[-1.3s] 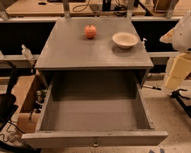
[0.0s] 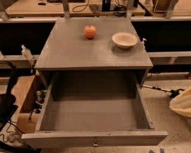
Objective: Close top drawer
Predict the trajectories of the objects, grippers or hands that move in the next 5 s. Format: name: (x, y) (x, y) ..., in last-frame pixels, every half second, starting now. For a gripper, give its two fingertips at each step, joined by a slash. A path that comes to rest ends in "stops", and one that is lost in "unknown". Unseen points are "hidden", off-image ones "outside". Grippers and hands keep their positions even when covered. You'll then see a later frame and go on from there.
grey wooden drawer: (95, 107) (95, 107) (95, 107) (95, 107) (95, 107) (95, 107) (95, 107) (95, 104) (95, 102) (95, 99) (95, 97)
robot gripper: (170, 107)/(170, 103) (168, 124)/(168, 121) (167, 129)/(167, 126) (164, 132)/(164, 128) outside outside (139, 146)/(139, 144) (137, 143)/(137, 140) (135, 139)/(135, 136) (131, 133)/(132, 131) (129, 130)/(130, 127)

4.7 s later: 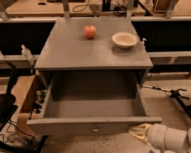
grey wooden drawer: (95, 99) (95, 96) (95, 94) (95, 93) (95, 93) (95, 93) (95, 93) (95, 91) (95, 85) (95, 82) (95, 79)
robot gripper: (129, 131)/(130, 129) (128, 128)/(129, 126) (125, 125)/(125, 122) (121, 122)/(122, 119) (121, 123)/(122, 120) (123, 122)/(124, 119) (125, 121)/(125, 119) (126, 120)/(126, 117) (125, 116)/(126, 113) (124, 109)/(124, 106) (122, 101)/(122, 99)

